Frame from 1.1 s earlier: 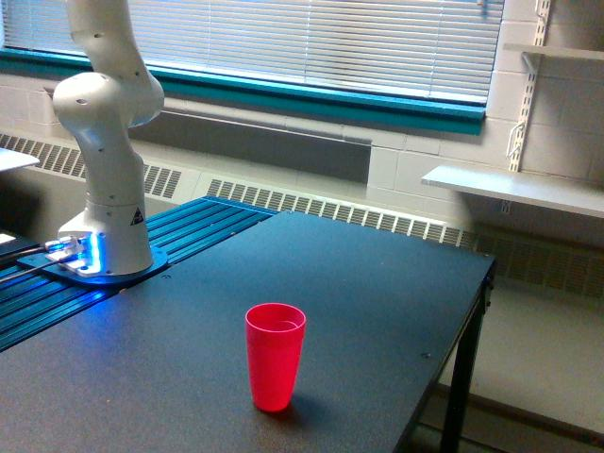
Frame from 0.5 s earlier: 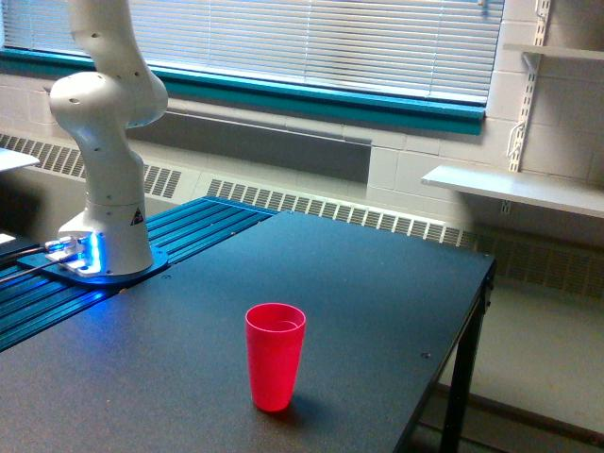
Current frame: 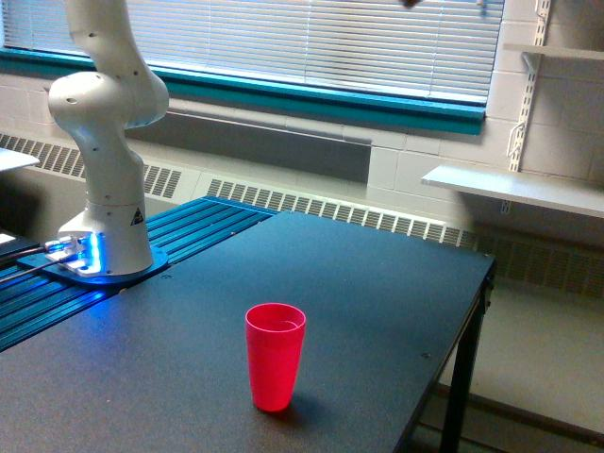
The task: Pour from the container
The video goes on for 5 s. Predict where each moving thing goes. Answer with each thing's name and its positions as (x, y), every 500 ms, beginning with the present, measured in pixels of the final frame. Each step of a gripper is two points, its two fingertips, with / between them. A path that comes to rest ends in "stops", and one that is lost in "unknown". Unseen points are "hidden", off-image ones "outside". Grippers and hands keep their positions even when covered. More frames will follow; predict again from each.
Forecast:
clear plastic cup: (411, 0) (363, 34) (315, 68) (276, 122) (256, 163) (250, 196) (257, 224) (256, 237) (252, 247) (248, 254) (245, 260)
brown almonds: (410, 0) (355, 44) (300, 88) (261, 140) (249, 174) (246, 204) (254, 230) (254, 243) (250, 254) (246, 262) (242, 268)
gripper: outside (367, 3)/(371, 5) (310, 71)/(314, 72) (267, 131)/(272, 131) (246, 172)/(251, 171) (241, 202)/(247, 201) (248, 228)/(253, 227) (248, 240)/(253, 239) (244, 247)/(249, 246) (238, 255)/(243, 254) (234, 258)/(239, 257)

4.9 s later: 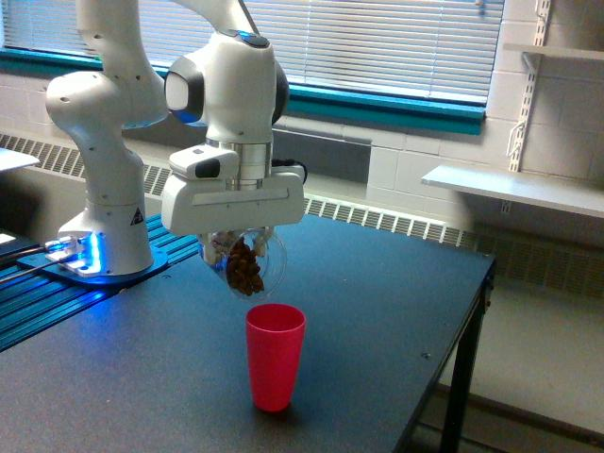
clear plastic cup: (244, 259) (246, 265) (251, 269) (257, 268) (259, 267) (261, 266) (263, 265) stops
brown almonds: (242, 267) (243, 273) (248, 277) (259, 282) (259, 282) (260, 282) (261, 283) (264, 288) (267, 294) hidden hidden
gripper: (234, 257)/(239, 256) (235, 262)/(240, 261) (240, 264)/(245, 264) (246, 264)/(251, 263) (246, 265)/(251, 264) (247, 263)/(252, 263) (250, 260)/(255, 259) stops

